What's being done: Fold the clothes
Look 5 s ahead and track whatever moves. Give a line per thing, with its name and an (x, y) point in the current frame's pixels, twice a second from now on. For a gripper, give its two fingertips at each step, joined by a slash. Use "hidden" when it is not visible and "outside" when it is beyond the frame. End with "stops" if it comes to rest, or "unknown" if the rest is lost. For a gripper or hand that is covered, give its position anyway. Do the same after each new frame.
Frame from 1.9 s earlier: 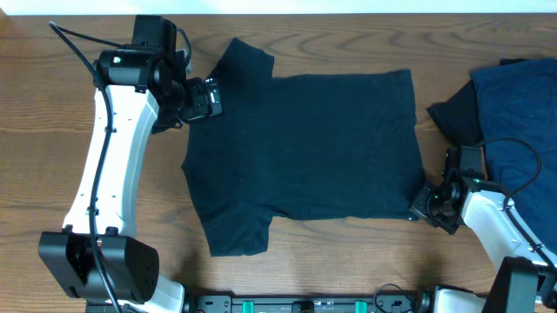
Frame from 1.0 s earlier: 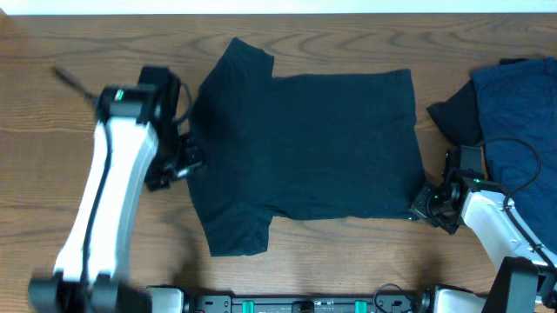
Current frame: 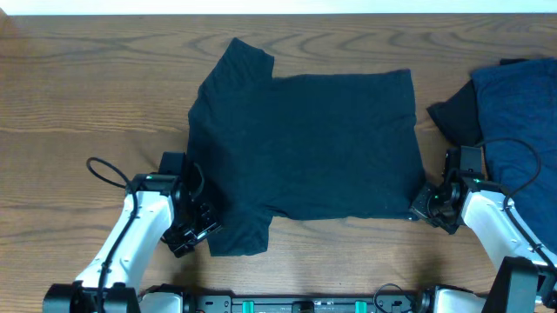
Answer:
dark teal T-shirt: (296, 146) (296, 146) (296, 146) (296, 146) (296, 146) (292, 161) (293, 159) (295, 147) (297, 138) (298, 135) (298, 134)
robot's left gripper: (194, 248)/(218, 232) (197, 247)/(220, 231) (210, 246)/(234, 232) (209, 260)/(230, 242) (220, 250)/(222, 248) (213, 265)/(214, 264) (206, 241)/(207, 240) (213, 203)/(214, 202) (216, 173)/(217, 173) (216, 165)/(217, 165) (211, 170)/(212, 170)
robot's right gripper: (423, 213)/(423, 213) (423, 213)/(423, 213) (423, 213)/(423, 213) (423, 213)/(423, 213) (423, 213)/(423, 213) (428, 214)/(428, 214) (429, 211)/(429, 211) (430, 189)/(430, 189) (427, 176)/(427, 176) (424, 162)/(424, 162) (421, 160)/(421, 160)

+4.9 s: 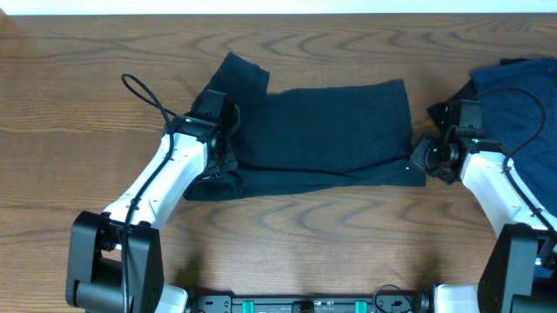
robot's left gripper: (212, 169)/(213, 169) (204, 170)/(205, 169) (198, 167)/(199, 166) (197, 161)/(198, 161) (196, 157)/(201, 155) (178, 156)/(209, 145) (193, 184)/(194, 184) (197, 190)/(198, 190) (199, 185)/(199, 185) (200, 185)/(201, 185) (202, 190)/(203, 190)
robot's right gripper: (421, 159)/(421, 159) (421, 155)/(421, 155) (413, 147)/(413, 147) (412, 149)/(412, 149) (409, 149)/(410, 149) (396, 127)/(430, 139) (406, 164)/(406, 164) (393, 166)/(393, 166) (391, 164)/(391, 164) (393, 169)/(393, 169) (403, 178)/(403, 178)

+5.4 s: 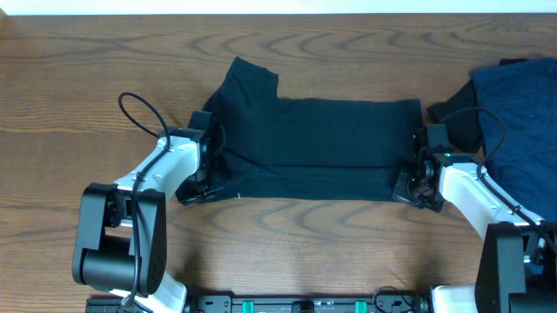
robot's left gripper: (200, 198)/(201, 197) (199, 202)/(200, 202) (196, 182)/(197, 181) (199, 178)/(200, 178) (202, 185)/(203, 185) stops
robot's right gripper: (409, 199)/(409, 199) (412, 209)/(412, 209) (402, 170)/(402, 170) (375, 186)/(375, 186) (373, 185)/(373, 185) (368, 188)/(368, 188) (368, 190)/(368, 190) (368, 193)/(368, 193) (370, 193)/(370, 193) (371, 191)/(371, 191) (369, 181)/(371, 181)

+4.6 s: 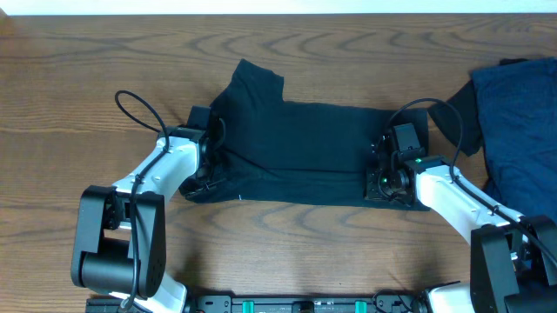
robot's right gripper: (371, 189)/(371, 189) (370, 178)/(372, 179) (375, 167)/(381, 167) (376, 154)/(390, 155) (365, 151)/(366, 151) (347, 173)/(347, 173) (341, 166)/(341, 166) (341, 157)/(343, 157) (318, 159)/(318, 159) (292, 181)/(292, 181) (268, 182)/(274, 174)

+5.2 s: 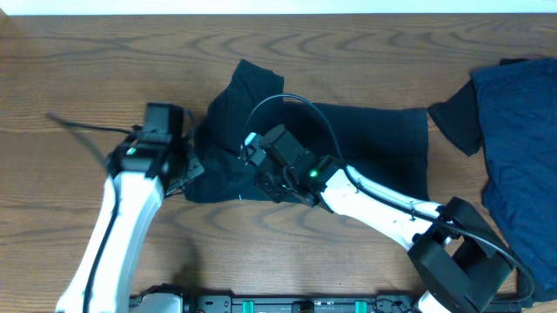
robot's left gripper: (180, 173)/(181, 172) (168, 182)/(177, 178) (172, 187)/(180, 182) stops
robot's right gripper: (257, 178)/(264, 169) (236, 191)/(243, 181) (233, 195)/(241, 182) (233, 188)/(240, 175) (233, 188)/(241, 175) (234, 187)/(241, 176) (235, 188)/(242, 176) (235, 188)/(242, 176) (235, 189)/(243, 176) (235, 189)/(242, 177) (238, 183)/(239, 181)

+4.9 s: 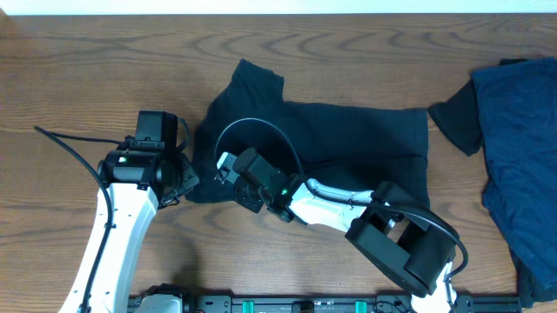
robot's right gripper: (237, 184)/(240, 180) (236, 179)/(237, 178) (242, 168)/(244, 167) (248, 156)/(249, 154) (251, 142)/(254, 138) (251, 134)/(257, 127) (247, 130)/(254, 120) (250, 148)/(256, 139) (252, 145)/(252, 145) (252, 135)/(252, 135) (247, 128)/(247, 128)

